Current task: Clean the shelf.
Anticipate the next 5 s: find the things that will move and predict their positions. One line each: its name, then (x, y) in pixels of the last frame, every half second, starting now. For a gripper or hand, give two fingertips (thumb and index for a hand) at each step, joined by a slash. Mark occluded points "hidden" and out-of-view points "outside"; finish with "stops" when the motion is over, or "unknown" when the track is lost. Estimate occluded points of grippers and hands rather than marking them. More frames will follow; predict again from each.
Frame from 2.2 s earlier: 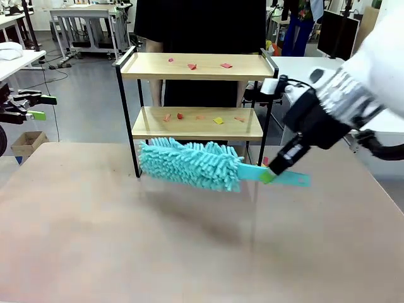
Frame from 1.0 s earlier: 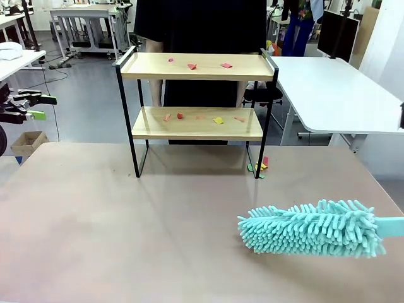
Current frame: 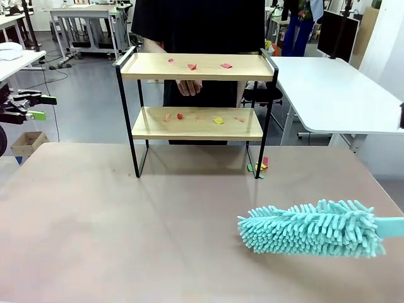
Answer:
turquoise microfiber duster: (341, 229) (341, 229) (341, 229) (340, 228) (321, 218) (258, 182) (207, 148) (193, 137) (187, 133) (174, 124) (161, 115)
hand on the left: (201, 87)/(198, 93) (203, 93)/(198, 102) (204, 99)/(198, 109) (204, 100)/(198, 109) (204, 99)/(198, 108) (197, 101)/(193, 109) (171, 114)/(167, 124) (161, 118)/(157, 128) (161, 118)/(157, 128) outside outside
robot's right gripper: outside outside outside outside outside (327, 189)/(325, 191) (247, 161)/(242, 162) (238, 158)/(233, 158) (218, 150)/(213, 150) (186, 144)/(180, 143) (169, 139)/(164, 138)

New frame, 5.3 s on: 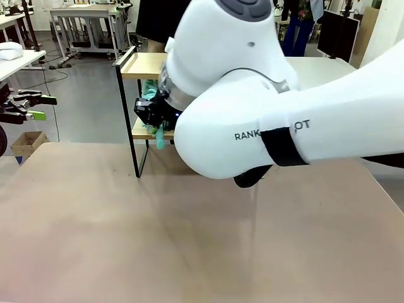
turquoise microfiber duster: (153, 110) (151, 112) (149, 113) (141, 118) (142, 118) (153, 116) (174, 116) (202, 118) (232, 119) (254, 119) hidden
robot's right gripper: (159, 132)/(153, 131) (150, 127)/(145, 125) (142, 135)/(137, 133) (131, 139)/(126, 138) (132, 139)/(128, 138) (146, 135)/(141, 134) (169, 137)/(165, 136) (204, 140)/(200, 138) (240, 142)/(235, 141) (264, 141)/(259, 141) (258, 132)/(253, 131)

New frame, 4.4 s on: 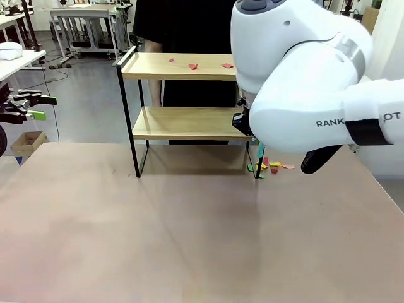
turquoise microfiber duster: (254, 119) hidden hidden (230, 103) (206, 116) (201, 140) (236, 172) (289, 205) (312, 221) stops
hand on the right: outside outside outside outside outside (232, 120)/(235, 129) (232, 120)/(235, 129) (233, 120)/(235, 129) (233, 120)/(235, 129) (229, 114)/(231, 122) (208, 84)/(208, 89)
robot's right gripper: (264, 142)/(259, 142) (260, 133)/(255, 132) (257, 133)/(252, 133) (237, 123)/(231, 123) (226, 139)/(221, 138) (240, 157)/(235, 158) (291, 181)/(288, 183) (357, 205)/(355, 209) (384, 219)/(383, 223) stops

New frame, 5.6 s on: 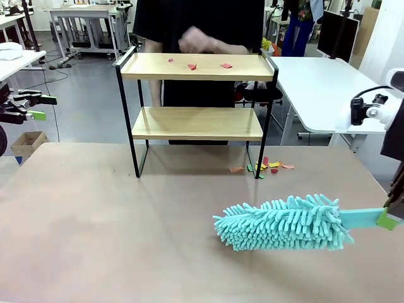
turquoise microfiber duster: (311, 222) (311, 222) (311, 222) (305, 216) (268, 178) (180, 101) (134, 64) (127, 55) (138, 43) (133, 27) (132, 34)
hand on the left: (162, 119)/(158, 128) (159, 119)/(155, 128) (155, 119)/(151, 128) (152, 119)/(148, 128) (154, 119)/(150, 128) (159, 119)/(155, 128) stops
hand on the right: (182, 49)/(180, 49) (177, 50)/(174, 51) (172, 51)/(168, 53) (169, 51)/(164, 54) (169, 51)/(164, 54) (175, 43)/(172, 45) (202, 73)/(202, 77) (234, 120)/(236, 129) stops
robot's right gripper: (383, 219)/(382, 224) (383, 219)/(382, 224) (383, 219)/(382, 224) (383, 219)/(382, 224) (345, 179)/(343, 184) (238, 100)/(233, 101) (169, 78)/(161, 77) (172, 82)/(164, 81) (154, 63)/(147, 62) (135, 39)/(128, 36) (129, 50)/(122, 48)

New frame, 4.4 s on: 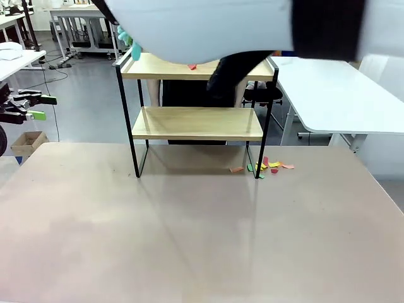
turquoise microfiber duster: (134, 27) (131, 30) (136, 47) (142, 50) (164, 54) (198, 57) (242, 65) (270, 67) (269, 62) (265, 58) (258, 22)
tiny pink paper scrap: hidden (170, 60) hidden (170, 60) hidden hidden hidden (266, 149) (266, 157) stops
folded red paper scrap: (192, 66) (192, 66) (192, 66) (192, 66) hidden hidden hidden hidden hidden (237, 143) (237, 205)
flat pink-red paper scrap: hidden (227, 66) (227, 66) (227, 66) (231, 67) (239, 68) hidden (263, 108) (256, 182) stops
robot's right gripper: (140, 40)/(133, 37) (129, 45)/(122, 43) (129, 67)/(123, 65) (137, 73)/(131, 71) (152, 72)/(146, 70) (187, 70)/(182, 68) (245, 88)/(239, 86) (280, 91)/(274, 89) (281, 79)/(275, 78) (275, 75)/(268, 75) (265, 41)/(258, 40)

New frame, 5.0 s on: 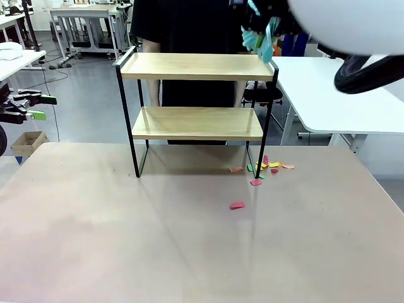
turquoise microfiber duster: (258, 22) (212, 22) (186, 56) (194, 133) (252, 176) (280, 202) (284, 207) (283, 207) (277, 188) (265, 157) (249, 128)
robot's left gripper: (46, 117)/(56, 101) (46, 117)/(56, 101) (46, 117)/(56, 101) (46, 117)/(56, 101) (46, 117)/(56, 101) (46, 117)/(56, 101) (46, 117)/(56, 101) (46, 117)/(56, 101) (45, 114)/(56, 98) (43, 108)/(59, 91) (51, 133)/(66, 114)
robot's right gripper: (265, 41)/(258, 40) (236, 40)/(229, 38) (228, 74)/(223, 73) (257, 142)/(253, 143) (333, 180)/(331, 184) (360, 205)/(358, 208) (357, 206)/(356, 209) (357, 206)/(356, 209) (356, 201)/(354, 204) (341, 151)/(340, 153) (326, 134)/(326, 136)

